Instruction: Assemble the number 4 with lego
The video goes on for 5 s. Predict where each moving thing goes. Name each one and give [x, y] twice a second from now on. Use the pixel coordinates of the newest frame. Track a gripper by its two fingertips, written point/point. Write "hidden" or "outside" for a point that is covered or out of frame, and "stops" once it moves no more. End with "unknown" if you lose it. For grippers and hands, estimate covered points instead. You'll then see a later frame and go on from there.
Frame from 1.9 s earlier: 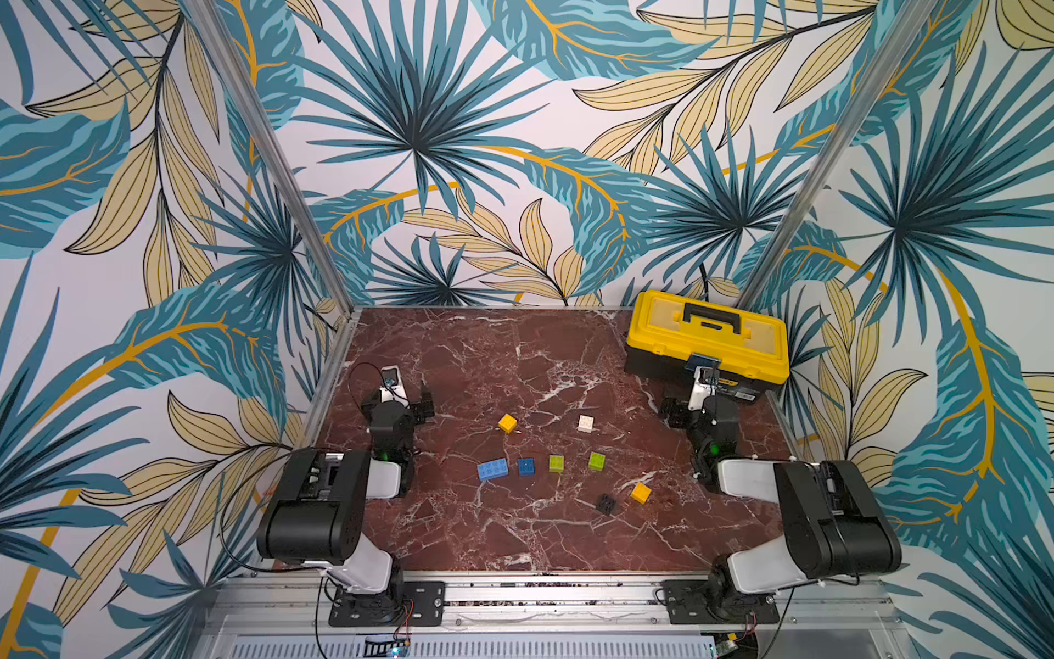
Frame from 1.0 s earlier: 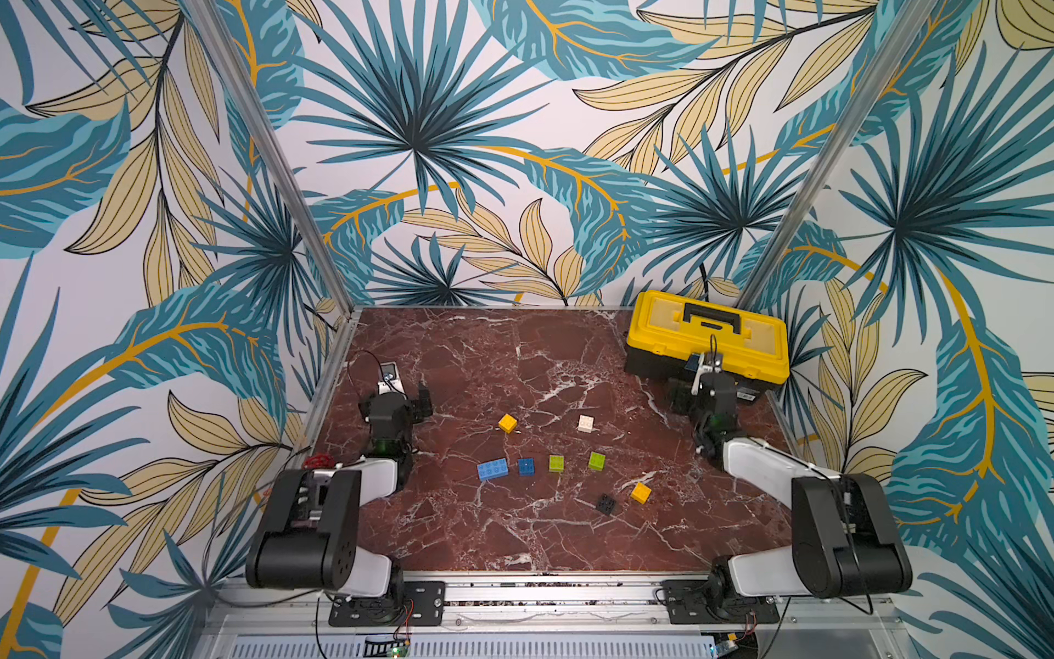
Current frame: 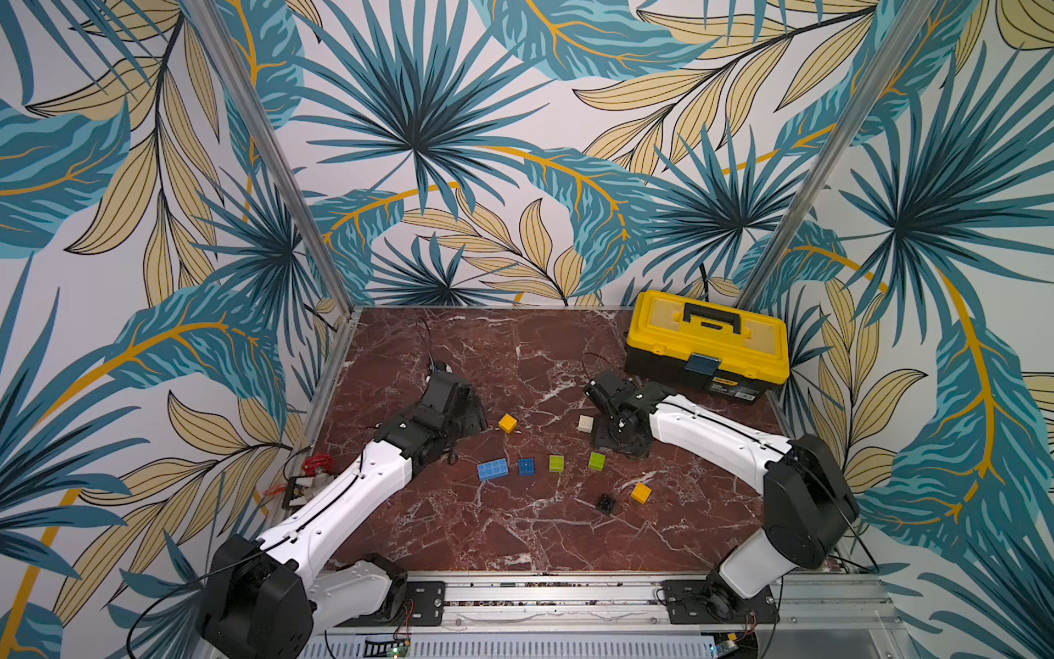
lime green square brick: [596, 461] hidden hidden hidden hidden hidden hidden [642, 488] [622, 457] [615, 443] [614, 442]
yellow square brick: [641, 493] [641, 493] [641, 493] [641, 493] [641, 493] hidden hidden [641, 493] [622, 462] [614, 448] [613, 446]
robot's right gripper: [599, 440]/[630, 447] [591, 462]/[615, 466] [596, 461]/[609, 464] [642, 482]/[656, 487] [640, 487]/[653, 493] [637, 487]/[650, 494] [637, 488]/[649, 495] [636, 490]/[649, 497] [619, 463]/[633, 465] [607, 445]/[620, 445] [606, 445]/[620, 445]

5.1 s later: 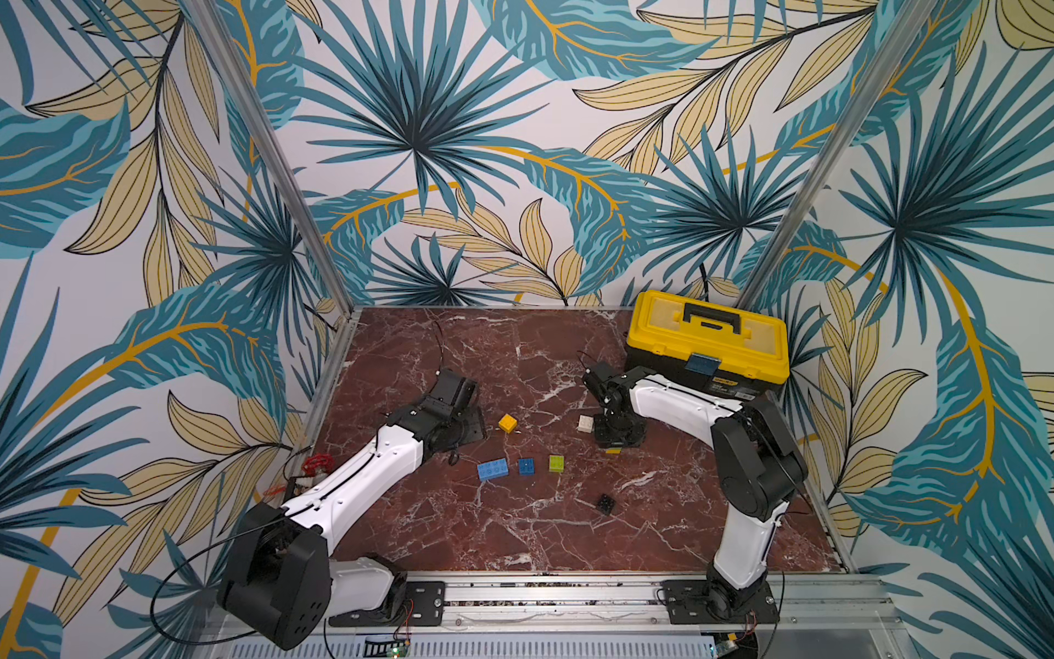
lime green square brick: [557, 463] [557, 463] [557, 463] hidden hidden hidden hidden hidden [585, 418] [586, 418] [587, 436]
robot's right gripper: [606, 446]/[623, 445] [595, 428]/[627, 428] [548, 465]/[575, 462] [548, 466]/[568, 464] [554, 464]/[567, 463] [580, 413]/[593, 414] [580, 418]/[593, 419] [580, 420]/[592, 422] [580, 423]/[593, 425] [580, 422]/[592, 424] [578, 442]/[591, 443]

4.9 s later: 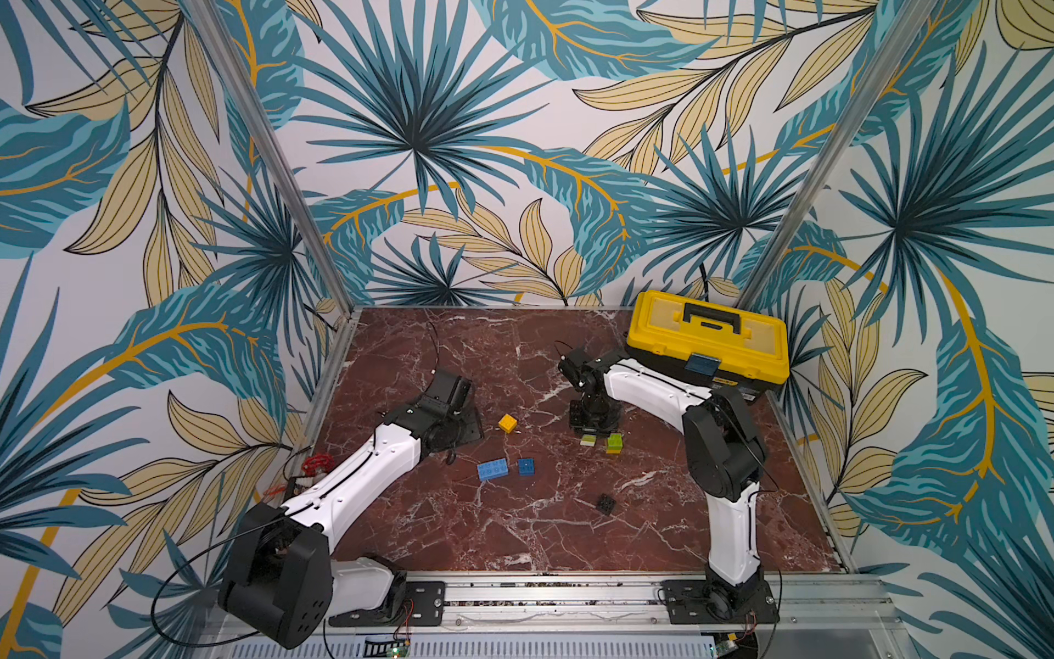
robot's left gripper: [456, 433]/[479, 426] [456, 433]/[479, 426] [456, 434]/[480, 426] [455, 433]/[478, 425] [455, 433]/[479, 425] [463, 435]/[475, 430] [464, 434]/[475, 430] [467, 434]/[478, 430] [486, 433]/[487, 433] [501, 427]/[501, 427] [499, 422]/[500, 422]
robot's right gripper: [581, 436]/[594, 438] [578, 445]/[591, 446] [578, 444]/[595, 445] [568, 447]/[603, 445] [585, 490]/[619, 481] [585, 506]/[615, 495] [587, 512]/[610, 503] [592, 508]/[605, 503] [584, 463]/[598, 461] [585, 458]/[600, 456] [556, 439]/[570, 437]

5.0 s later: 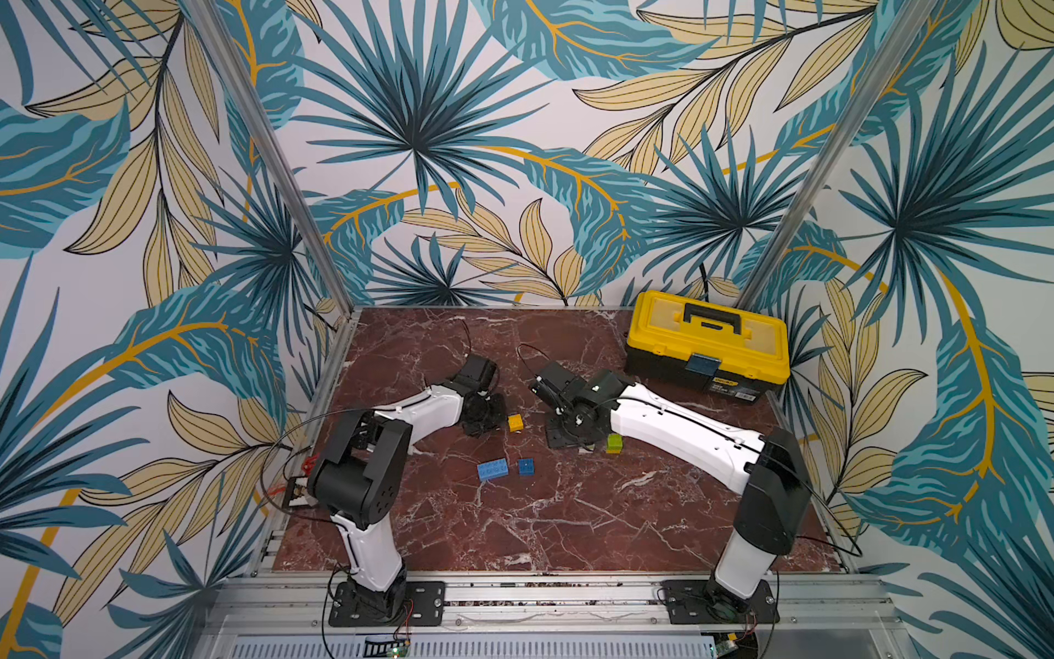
yellow square brick: [516, 423] hidden [516, 423] [516, 423] [513, 420] [513, 417] [522, 417] [535, 420] [543, 421] stops
robot's left gripper: [499, 422]/[499, 422] [449, 433]/[454, 430] [448, 442]/[454, 439] [449, 444]/[455, 440] [465, 436]/[467, 435] [500, 416]/[500, 416] [515, 418]/[516, 418] [527, 415]/[528, 415] [525, 418]/[526, 418] [478, 422]/[482, 420] [472, 434]/[477, 432]
robot's right gripper: [556, 439]/[570, 437] [513, 423]/[525, 420] [507, 419]/[519, 415] [509, 422]/[521, 417] [508, 413]/[521, 409] [541, 409]/[555, 409] [553, 419]/[567, 419] [552, 418]/[566, 417] [541, 408]/[554, 406] stops

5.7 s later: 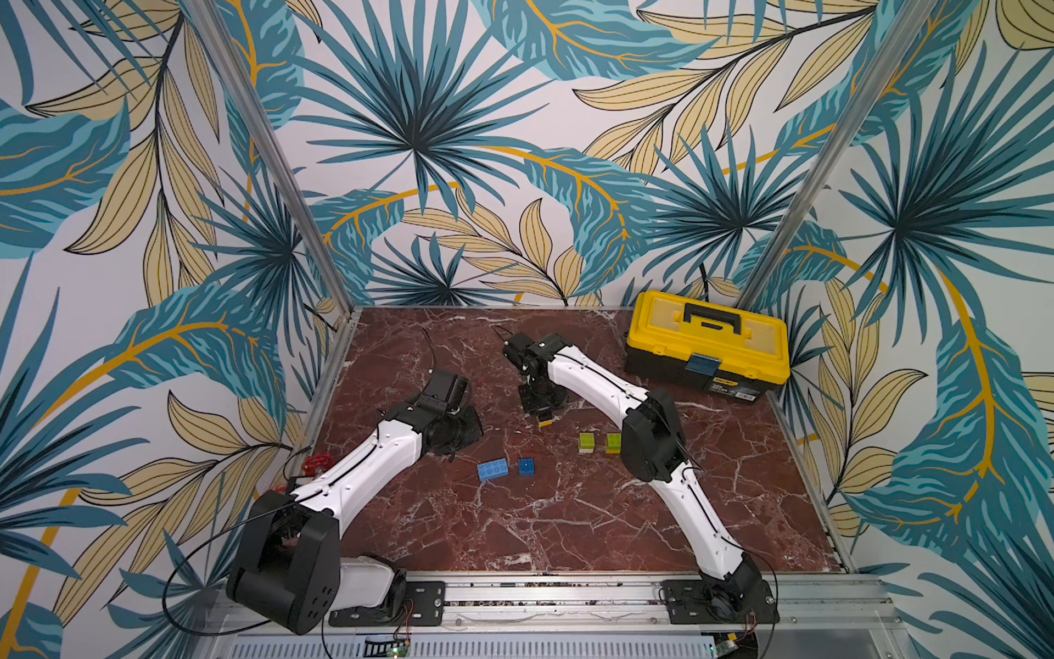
black square brick: [545, 415] [551, 432] [557, 450] [558, 455] [557, 458] [557, 460] stops
yellow square brick: [545, 420] [551, 437] [557, 455] [558, 460] [557, 463] [557, 465] stops
robot's left gripper: [471, 436]/[477, 433] [469, 436]/[476, 432] [470, 437]/[477, 433] [470, 438]/[478, 434] [466, 474]/[466, 473] [464, 472]/[465, 472] [464, 473]/[465, 472] [464, 474]/[465, 473] [464, 475]/[465, 474] [472, 475]/[472, 475] [490, 467]/[490, 467]
robot's right gripper: [537, 414]/[549, 411] [539, 416]/[551, 414] [551, 445]/[564, 443] [549, 460]/[562, 458] [549, 459]/[562, 458] [539, 462]/[566, 458] [544, 458]/[563, 455] [543, 458]/[564, 455] [549, 460]/[562, 458] [554, 458]/[568, 456] [555, 465]/[569, 464]

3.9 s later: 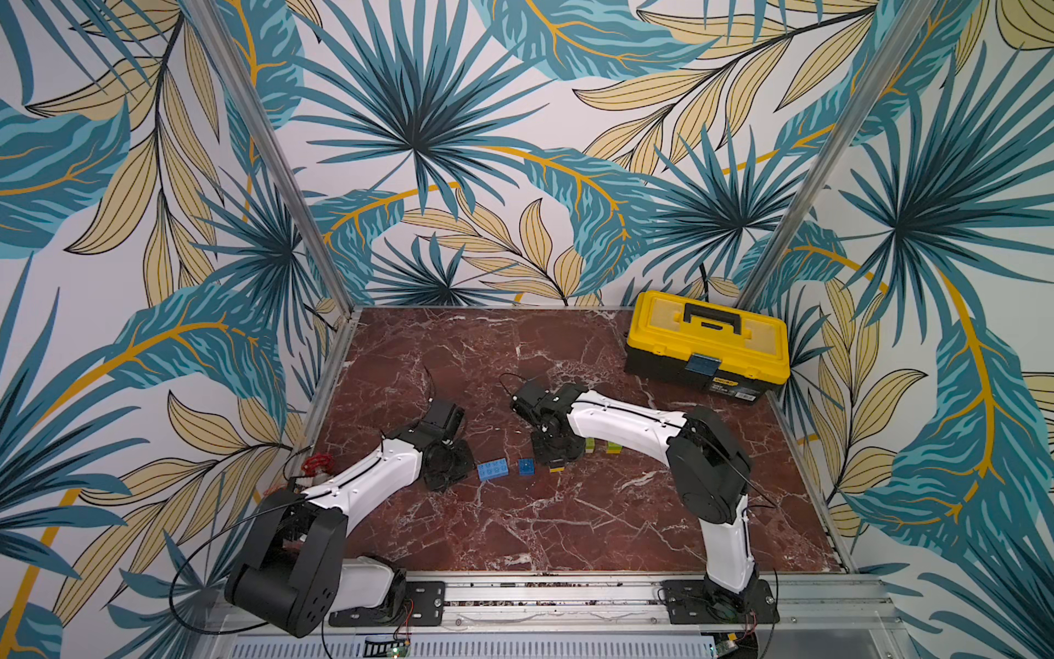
black square brick: [557, 460] [558, 463] [560, 466] [562, 470] [551, 465] [541, 461] stops
yellow square brick: [557, 465] [558, 468] [560, 471] [562, 474] [551, 470] [541, 466] stops
light blue long brick: [492, 470] [498, 469] [503, 468] [509, 468] [513, 469] stops
robot's left gripper: [464, 474]/[465, 474] [470, 476]/[470, 476] [486, 468]/[487, 468] [493, 467]/[494, 467] [498, 466]/[498, 466] [500, 471]/[501, 471] [502, 471]/[503, 471] [490, 467]/[493, 465] stops
robot's right gripper: [548, 460]/[562, 458] [554, 461]/[567, 459] [556, 463]/[570, 461] [553, 467]/[567, 466] [530, 455]/[544, 455] [530, 454]/[545, 454] [529, 457]/[543, 457] stops

